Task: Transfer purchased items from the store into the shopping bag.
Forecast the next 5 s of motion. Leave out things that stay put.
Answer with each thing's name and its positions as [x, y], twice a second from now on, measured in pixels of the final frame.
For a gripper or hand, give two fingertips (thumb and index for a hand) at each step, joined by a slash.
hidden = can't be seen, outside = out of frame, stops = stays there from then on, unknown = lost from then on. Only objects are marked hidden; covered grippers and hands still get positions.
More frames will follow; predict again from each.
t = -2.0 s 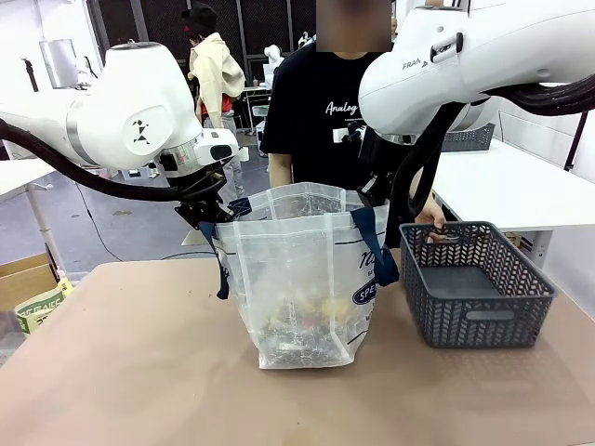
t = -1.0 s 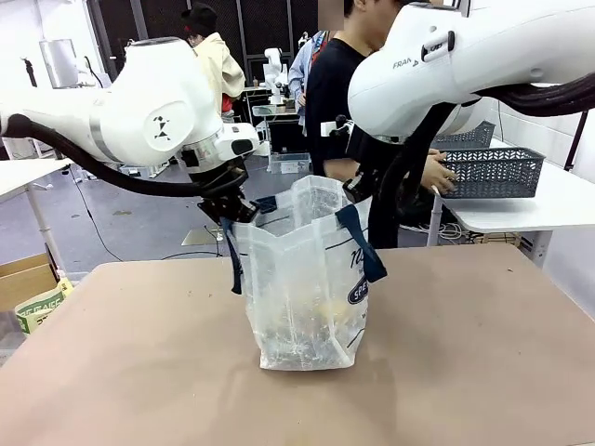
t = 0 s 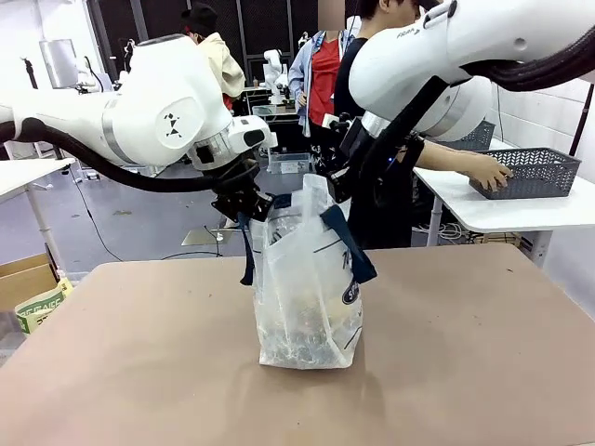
translucent shopping bag with navy handles: [307, 277] [305, 267] [305, 265] [306, 260] [307, 260] [307, 263] [308, 265] stops
dark gray perforated basket: [460, 135] [460, 135] [460, 135] [460, 135] [460, 135] [458, 136] [461, 141] [474, 150] [483, 154] [490, 154] [493, 154]
hand on the left: [500, 164]/[513, 175] [444, 194]/[450, 204] [395, 243]/[401, 251] [393, 250]/[397, 260] [400, 248]/[405, 258] stops
hand on the right: outside outside outside outside [419, 143]/[425, 149] outside outside [463, 144]/[466, 152] [467, 143]/[468, 153] [473, 143]/[472, 153] outside
robot's left gripper: [261, 239]/[261, 239] [268, 230]/[268, 230] [272, 232]/[272, 232] [275, 226]/[275, 226] [277, 226]/[277, 226] [273, 222]/[272, 222] [268, 225]/[267, 225] [268, 225]/[268, 225] [271, 228]/[271, 228] [279, 229]/[279, 229] [282, 229]/[281, 229]
robot's right gripper: [335, 217]/[334, 217] [323, 207]/[323, 207] [323, 209]/[322, 209] [312, 202]/[311, 202] [314, 202]/[313, 202] [316, 223]/[316, 222] [321, 230]/[320, 230] [321, 230]/[321, 230] [320, 227]/[319, 227] [316, 221]/[315, 220] [315, 219]/[314, 219]

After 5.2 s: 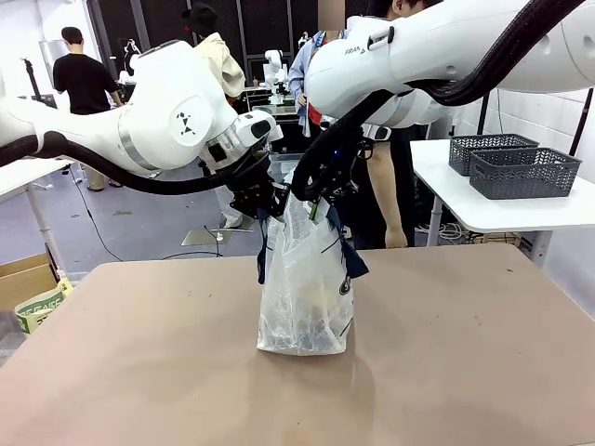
hand on the left: [400, 246]/[403, 256] [394, 248]/[398, 257] [385, 247]/[388, 256] [356, 235]/[357, 244] [346, 229]/[345, 238] [347, 227]/[346, 236] [348, 226]/[346, 235] [350, 226]/[351, 236] stops
robot's left gripper: [283, 230]/[282, 230] [291, 231]/[290, 231] [299, 230]/[298, 230] [311, 219]/[297, 224] [319, 207]/[289, 221] [323, 202]/[288, 220] [325, 211]/[290, 228] [322, 224]/[295, 233] [314, 229]/[304, 232] [305, 229]/[304, 229] [304, 229]/[303, 230]
robot's right gripper: [314, 220]/[313, 219] [308, 222]/[307, 221] [305, 224]/[304, 223] [304, 224]/[303, 223] [302, 223]/[301, 223] [301, 223]/[301, 223] [300, 224]/[299, 224] [300, 225]/[299, 225] [300, 226]/[299, 226] [297, 225]/[296, 225] [294, 226]/[293, 225]

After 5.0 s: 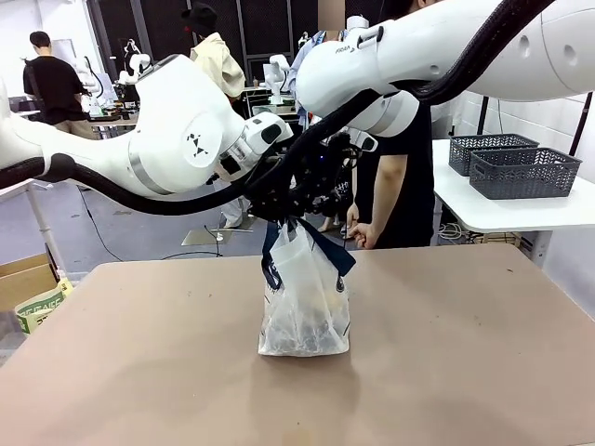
translucent shopping bag with navy handles: [304, 277] [303, 278] [303, 278] [303, 278] [303, 278] [303, 278] [303, 278] [287, 257] [259, 222] [186, 209] [120, 210]
robot's left gripper: [304, 229]/[303, 230] [303, 230]/[303, 230] [304, 231]/[303, 231] [304, 231]/[303, 231] [304, 231]/[303, 231] [304, 231]/[304, 231] [304, 231]/[304, 231] [295, 228]/[294, 228] [260, 179]/[259, 179] [189, 157]/[188, 157] [112, 166]/[112, 166]
robot's right gripper: [294, 226]/[293, 225] [293, 223]/[286, 218] [316, 214]/[291, 196] [349, 203]/[322, 176] [384, 183]/[363, 168] [411, 155]/[392, 154] stops

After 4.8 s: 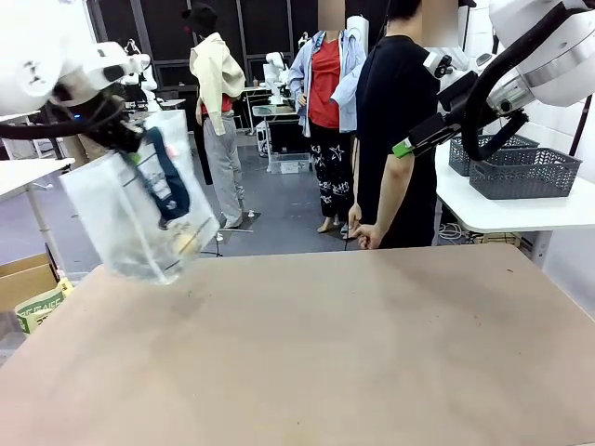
translucent shopping bag with navy handles: [142, 201] [86, 224] [75, 260] [69, 282] stops
robot's left gripper: [142, 160]/[141, 160] [77, 182]/[76, 182] [51, 225]/[50, 225] [52, 237]/[51, 237] [53, 237]/[52, 237] [53, 237]/[52, 237] [65, 232]/[44, 231] [73, 229]/[33, 227] [76, 220]/[33, 217] [96, 198]/[63, 188] [132, 222]/[123, 207]

